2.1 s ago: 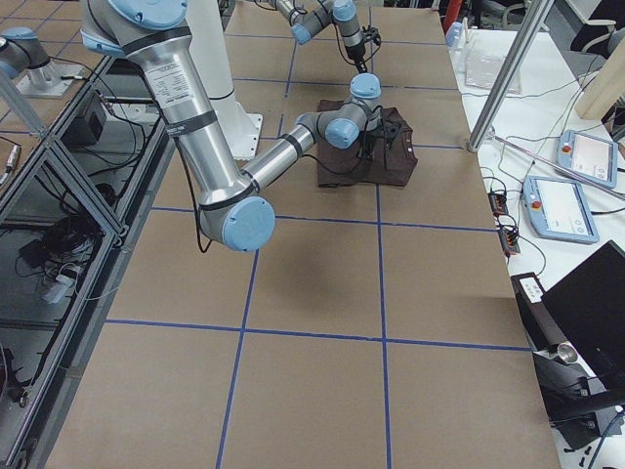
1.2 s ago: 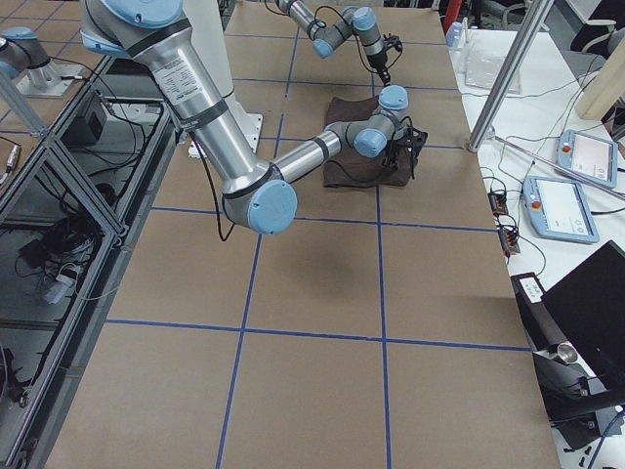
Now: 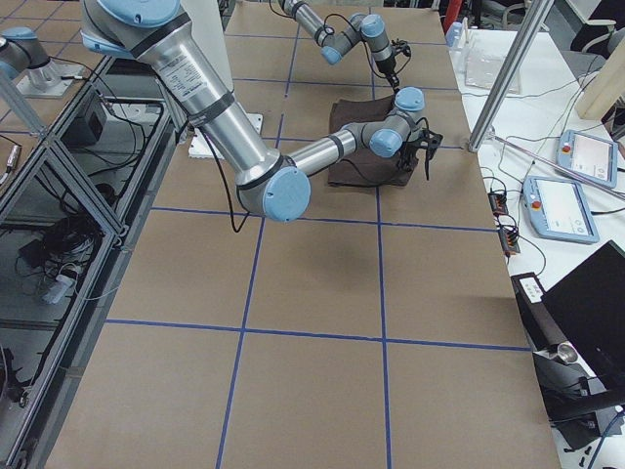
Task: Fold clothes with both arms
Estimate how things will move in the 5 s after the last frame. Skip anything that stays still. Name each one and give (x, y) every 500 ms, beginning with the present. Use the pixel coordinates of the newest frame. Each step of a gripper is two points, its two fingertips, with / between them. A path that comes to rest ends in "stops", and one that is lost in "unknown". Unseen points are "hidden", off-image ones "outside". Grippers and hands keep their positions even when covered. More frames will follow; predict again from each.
dark brown garment: (372, 142) (373, 142) (374, 143) (374, 144) (375, 145) (375, 146) (375, 146) (375, 146) (373, 146) (359, 149) (333, 156)
robot's right gripper: (407, 169)/(407, 169) (413, 169)/(413, 169) (415, 170)/(414, 170) (415, 170)/(415, 171) (419, 162)/(411, 176) (389, 155)/(381, 174) (346, 166)/(339, 185) (340, 172)/(333, 189) (335, 180)/(333, 184) (311, 179)/(311, 180) (251, 170)/(251, 170)

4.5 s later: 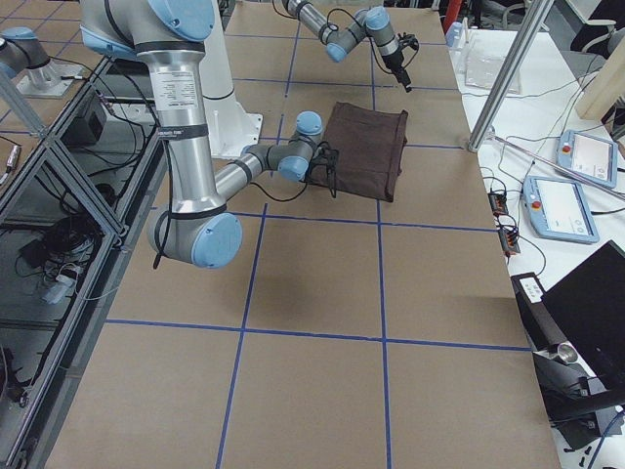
dark brown garment: (357, 149) (331, 157) (307, 163) (307, 163) (307, 163) (307, 163) (307, 162) (309, 159) (311, 157) (322, 151) (343, 144)
robot's left gripper: (401, 82)/(409, 91) (401, 81)/(408, 90) (377, 88)/(383, 96) (329, 105)/(337, 112) (317, 111)/(326, 117) (316, 110)/(325, 116) (315, 111)/(323, 117) (318, 114)/(319, 116) (318, 110)/(318, 110) (343, 103)/(343, 103) (387, 103)/(388, 103)
robot's right gripper: (307, 179)/(307, 180) (246, 168)/(246, 169) (247, 143)/(242, 157) (299, 130)/(290, 152) (315, 124)/(306, 146) (317, 124)/(308, 146) (317, 124)/(307, 146) (317, 124)/(308, 146) (317, 124)/(308, 147) stops

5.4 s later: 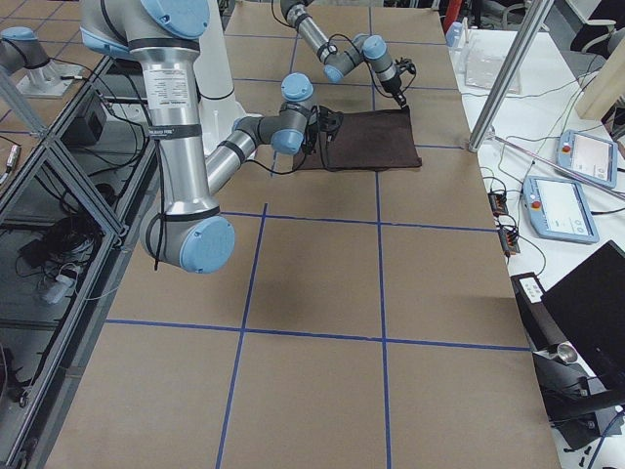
robot's left gripper: (404, 109)/(404, 109) (411, 104)/(414, 109) (408, 86)/(415, 96) (388, 69)/(392, 80) (380, 69)/(382, 79) stops
robot's right gripper: (324, 129)/(314, 151) (325, 134)/(316, 156) (327, 147)/(323, 167) (321, 142)/(321, 159) (315, 150)/(315, 164) (310, 157)/(310, 170) (306, 159)/(306, 172) (305, 163)/(305, 175) (306, 165)/(306, 177) (313, 169)/(312, 181) (324, 170)/(323, 182)

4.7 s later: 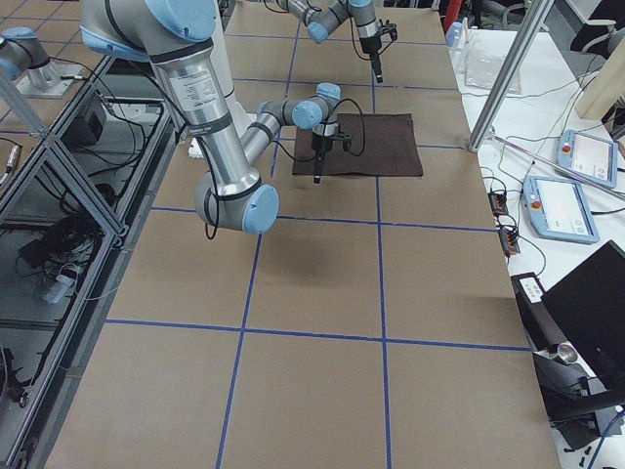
robot's left gripper: (378, 73)/(380, 82) (377, 73)/(379, 82) (349, 85)/(356, 91) (313, 104)/(323, 110) (298, 107)/(307, 114) (297, 109)/(305, 116) (297, 110)/(305, 117) (299, 114)/(304, 118) stops
robot's right gripper: (318, 171)/(316, 183) (328, 166)/(327, 179) (329, 143)/(329, 159) (327, 131)/(327, 148) (329, 129)/(329, 146) (330, 127)/(329, 145) (329, 126)/(329, 144) (329, 127)/(329, 145) (329, 129)/(328, 147) (327, 129)/(325, 147) (315, 128)/(305, 145)

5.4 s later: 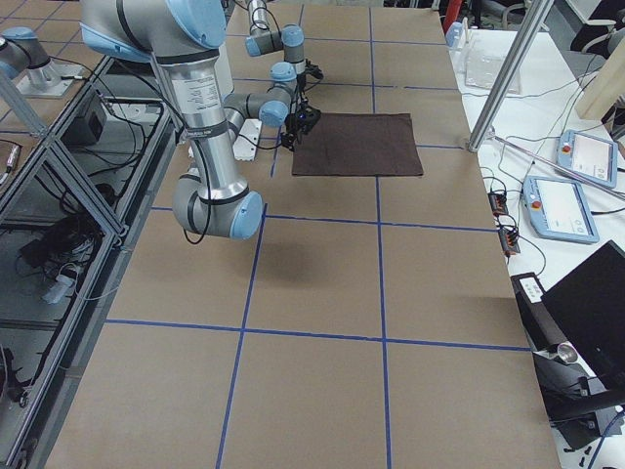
robot's right gripper: (305, 135)/(293, 151) (307, 148)/(294, 162) (309, 148)/(296, 161) (306, 152)/(293, 164) (304, 156)/(291, 168) stops

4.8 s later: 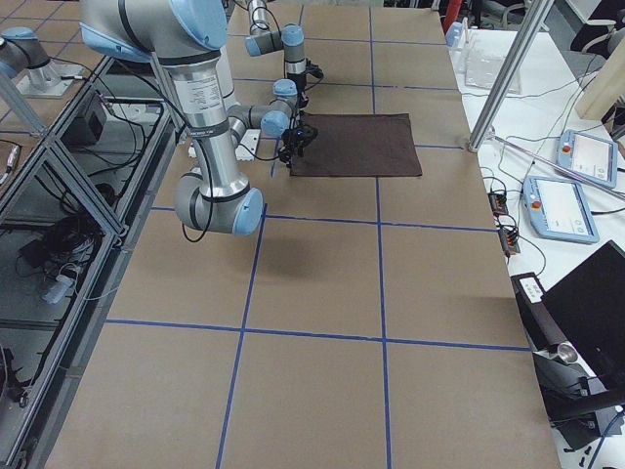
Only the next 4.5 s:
dark brown garment: (355, 145) (355, 145) (356, 145) (356, 146) (348, 145) (339, 143) (334, 142) (345, 142) (356, 141) (361, 144)
robot's left gripper: (300, 115)/(300, 115) (300, 115)/(300, 115) (300, 115)/(300, 115) (300, 115)/(300, 115) (299, 111)/(299, 111) (285, 103)/(285, 104) (285, 99)/(285, 99) (320, 91)/(320, 91) (356, 97)/(357, 97) (372, 101)/(373, 101)
robot's right gripper: (300, 157)/(289, 167) (300, 157)/(292, 165) (300, 160)/(299, 162) (303, 156)/(302, 157) (298, 152)/(298, 152) (279, 147)/(279, 147) (289, 140)/(289, 140) (328, 136)/(328, 136) (361, 139)/(360, 140) (379, 144)/(379, 144)

